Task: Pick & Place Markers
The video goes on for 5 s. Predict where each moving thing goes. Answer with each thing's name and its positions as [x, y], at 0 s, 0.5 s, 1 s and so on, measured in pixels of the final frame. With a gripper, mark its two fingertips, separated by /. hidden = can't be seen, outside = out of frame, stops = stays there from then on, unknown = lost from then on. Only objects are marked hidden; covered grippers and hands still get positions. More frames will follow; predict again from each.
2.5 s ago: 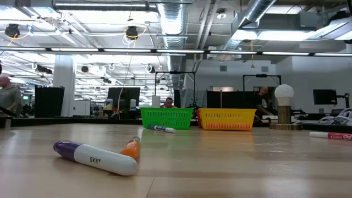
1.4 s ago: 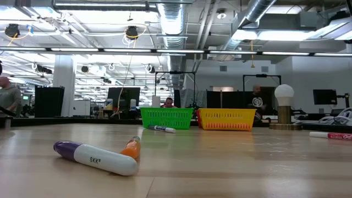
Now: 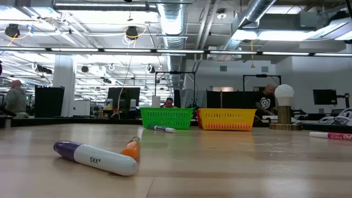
yellow-capped white marker: hidden hidden [171, 3] [181, 37] [174, 70] [174, 88] [168, 97] [164, 107] [164, 107] hidden hidden
robot's left gripper: outside outside outside [189, 33]/[190, 32] [183, 66]/[183, 65] [185, 88]/[186, 88] [178, 95]/[179, 95] [178, 107]/[178, 107] [178, 107]/[178, 107] [179, 108]/[181, 106] [179, 79]/[182, 77]
robot's right gripper: outside outside outside outside outside outside/[279, 5] stops

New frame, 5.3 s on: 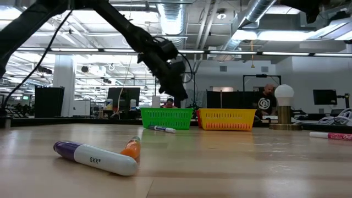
robot's left gripper: [183, 98]/[186, 96] [184, 103]/[187, 101] [184, 112]/[186, 111] [181, 102]/[183, 100] [166, 73]/[170, 67] [131, 62]/[140, 49] [110, 42]/[121, 22] [130, 50]/[116, 37] [148, 95]/[129, 94] [143, 123]/[116, 125] [147, 116]/[119, 117]
robot's right gripper: outside/[279, 3] outside/[279, 3] outside/[279, 3] outside/[279, 3] outside/[279, 3] outside/[279, 8] stops

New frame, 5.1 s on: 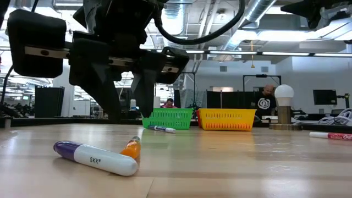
orange-capped white marker: [132, 148] [132, 148] [141, 148] [154, 133] [172, 49] [181, 17] [188, 2] [186, 22] [185, 41] [186, 62] [180, 63]
robot's left gripper: [148, 115]/[120, 116] [148, 146]/[119, 149] [136, 156]/[126, 157] [145, 145]/[140, 145] [173, 50]/[170, 47] [179, 14]/[179, 9] [187, 6]/outside outside [196, 12]/[197, 6] [187, 61]/[188, 58] [178, 75]/[179, 73]

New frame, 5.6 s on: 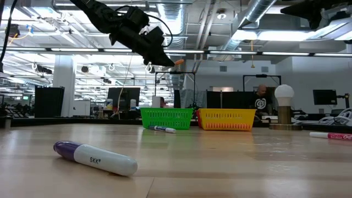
orange-capped white marker: [173, 65] [177, 83] [175, 97] [173, 105] hidden hidden hidden hidden hidden hidden hidden
robot's left gripper: [173, 65]/[173, 65] [176, 85]/[176, 85] [174, 98]/[174, 97] [172, 107]/[172, 106] [168, 112]/[169, 111] [169, 112]/[169, 111] [170, 112]/[171, 111] [174, 74]/[175, 72] [165, 23]/[165, 15] outside outside

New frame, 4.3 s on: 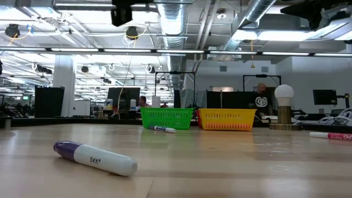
robot's left gripper: [154, 4]/outside outside outside outside outside [151, 31]/[169, 17] [172, 19]/[198, 3] [46, 34]/[94, 28] [68, 93]/[109, 88] [89, 101]/[123, 96] [76, 132]/[114, 126]

